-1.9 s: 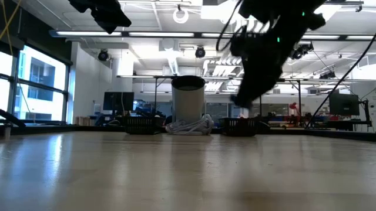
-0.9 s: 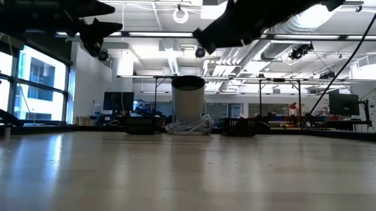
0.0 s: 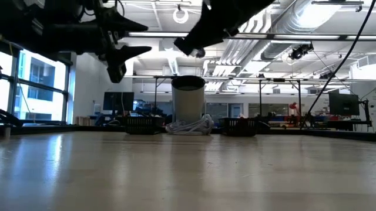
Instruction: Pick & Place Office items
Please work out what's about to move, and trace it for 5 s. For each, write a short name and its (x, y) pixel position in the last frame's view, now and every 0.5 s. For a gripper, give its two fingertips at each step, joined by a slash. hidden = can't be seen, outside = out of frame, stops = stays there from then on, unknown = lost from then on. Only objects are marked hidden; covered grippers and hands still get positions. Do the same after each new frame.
small blue box: (185, 47) (185, 53) (186, 54) (188, 56) (188, 56) (188, 56) (188, 56) (187, 59) (173, 62) (156, 65) (145, 78)
robot's left gripper: (150, 46)/(147, 27) (165, 50)/(164, 32) (180, 59)/(179, 40) (188, 56)/(187, 37) (189, 60)/(189, 41) (189, 55)/(189, 50) (189, 53)/(189, 48) (187, 56)/(187, 51) (183, 62)/(183, 57) (159, 60)/(159, 58) (145, 77)/(146, 77)
robot's right gripper: (182, 49)/(187, 50) (181, 54)/(185, 57) (183, 56)/(186, 59) (185, 59)/(187, 60) (184, 59)/(186, 62) (184, 60)/(187, 62) (180, 54)/(184, 57) (181, 46)/(188, 46) (210, 29)/(218, 16) outside (247, 7)/(248, 8)

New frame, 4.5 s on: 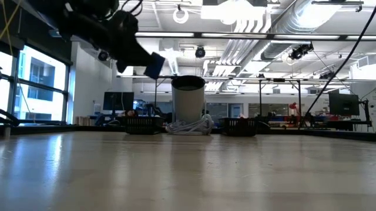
small blue box: (154, 66) (145, 78) (139, 88) (142, 106) (141, 122) (141, 124) hidden hidden hidden hidden hidden
robot's left gripper: (157, 62)/(157, 60) (145, 77)/(145, 77) (140, 84)/(141, 85) (142, 101)/(143, 103) (143, 117)/(143, 119) (143, 116)/(144, 119) (143, 108)/(145, 115) (151, 64)/(156, 65) (135, 9)/outside outside outside
robot's right gripper: outside (249, 9)/(249, 9) (258, 13)/(258, 13) (259, 15)/(259, 15) (261, 18)/(261, 18) (267, 33)/(267, 33) (268, 37)/(268, 37) (276, 29)/(276, 29) (292, 5)/(292, 5) outside outside

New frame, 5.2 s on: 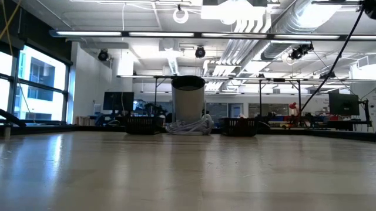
robot's left gripper: outside outside outside outside outside outside outside (76, 12)/(76, 12) (84, 28)/(84, 28) (87, 42)/(87, 42) (94, 55)/(94, 55)
robot's right gripper: outside outside outside outside outside outside outside outside outside outside (332, 39)/(332, 39)

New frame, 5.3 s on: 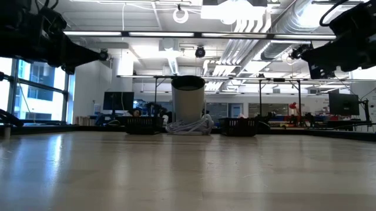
robot's left gripper: (99, 62)/(99, 62) (102, 77)/(102, 77) (101, 62)/(101, 62) stops
robot's right gripper: (303, 59)/(303, 59) (293, 67)/(293, 67) (292, 64)/(291, 64) (291, 63)/(291, 63) (292, 67)/(292, 67) stops

